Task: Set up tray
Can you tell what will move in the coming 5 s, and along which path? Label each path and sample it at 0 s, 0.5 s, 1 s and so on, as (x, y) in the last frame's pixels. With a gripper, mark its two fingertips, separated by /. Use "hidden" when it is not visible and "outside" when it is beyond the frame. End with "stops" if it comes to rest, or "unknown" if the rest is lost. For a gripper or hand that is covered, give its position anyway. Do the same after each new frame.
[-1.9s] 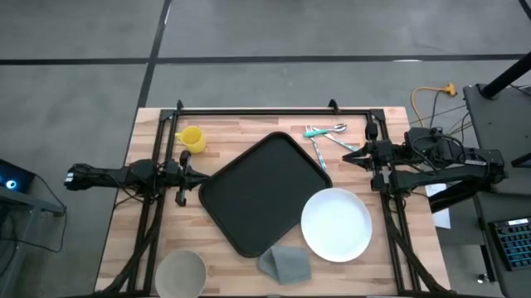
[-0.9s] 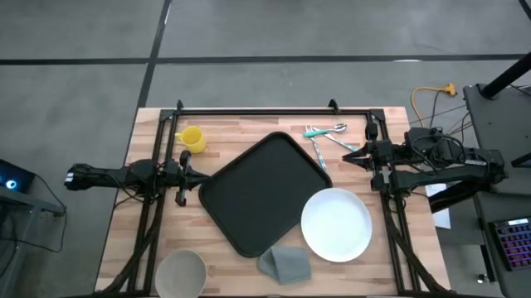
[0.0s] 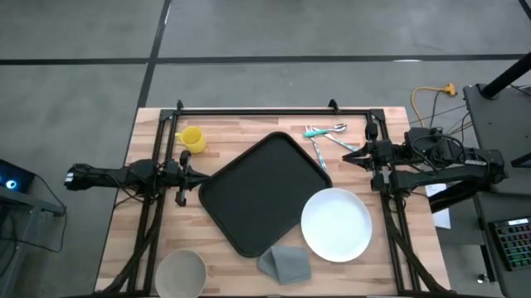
robot's left gripper: (209, 178)/(209, 178) (204, 171)/(204, 171) (181, 157)/(181, 157) (189, 138)/(189, 138) (185, 131)/(185, 131) (183, 129)/(183, 129) (188, 124)/(188, 124) (200, 123)/(200, 123) (203, 125)/(203, 125) (204, 125)/(204, 125) (198, 129)/(202, 131)

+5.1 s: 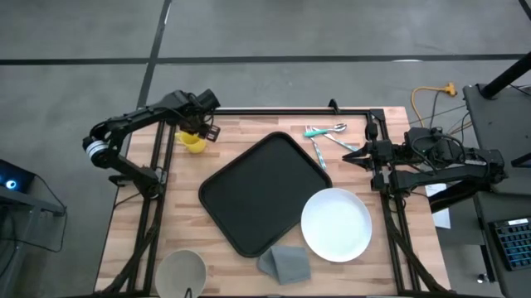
yellow mug: (192, 139) (192, 140) (192, 140) (192, 141) (203, 145) (216, 167) (214, 184) (213, 190) (212, 192) stops
robot's left gripper: (196, 130)/(202, 133) (197, 134)/(203, 137) (197, 140)/(202, 144) (203, 143)/(203, 143) (217, 150)/(218, 150) (224, 176)/(224, 176) (220, 190)/(220, 190) (221, 198)/(221, 198) (220, 198)/(220, 198) (219, 198)/(221, 201) (218, 201)/(221, 205)

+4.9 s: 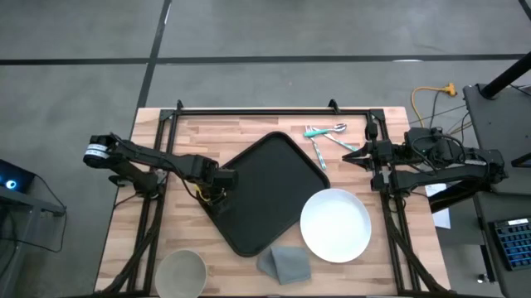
robot's left gripper: (219, 198)/(221, 202) (217, 201)/(220, 206) (226, 198)/(228, 202) (241, 197)/(243, 202) (249, 197)/(250, 202) (250, 202)/(251, 207) (244, 212)/(242, 218) (222, 204)/(219, 210) (218, 200)/(215, 206) (211, 196)/(208, 202) (208, 188)/(206, 195)
robot's right gripper: (342, 159)/(342, 158) (342, 159)/(342, 158) (342, 159)/(342, 158) (342, 159)/(342, 158) (342, 159)/(342, 158) (342, 159)/(342, 158) (342, 159)/(342, 158) (342, 159)/(342, 158) (340, 159)/(340, 159) (332, 163)/(332, 163) (321, 169)/(321, 168)

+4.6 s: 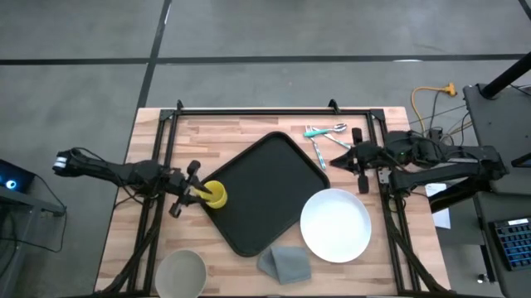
robot's right gripper: (329, 164)/(329, 164) (319, 170)/(319, 169) (311, 176)/(311, 176) (309, 176)/(309, 176) (315, 178)/(315, 177) (323, 181)/(323, 180) (326, 185)/(326, 178) (327, 187)/(327, 178) (330, 191)/(330, 183) (330, 195)/(330, 187) (328, 199)/(328, 192)

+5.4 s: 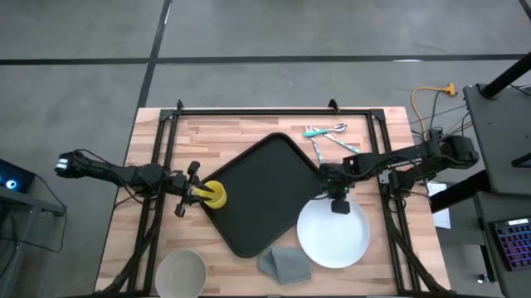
white plate: (333, 231) (328, 227) (309, 206) (284, 201) (274, 201) (267, 201) (262, 205) (259, 205) (258, 208) (256, 211) (255, 214)
robot's right gripper: (328, 198)/(328, 197) (330, 197)/(330, 197) (315, 172)/(315, 172) (289, 170)/(289, 170) (279, 171)/(279, 171) (273, 171)/(273, 171) (266, 173)/(266, 173) (263, 172)/(263, 172) (261, 177)/(261, 177) (256, 180)/(256, 180) (253, 183)/(253, 183)

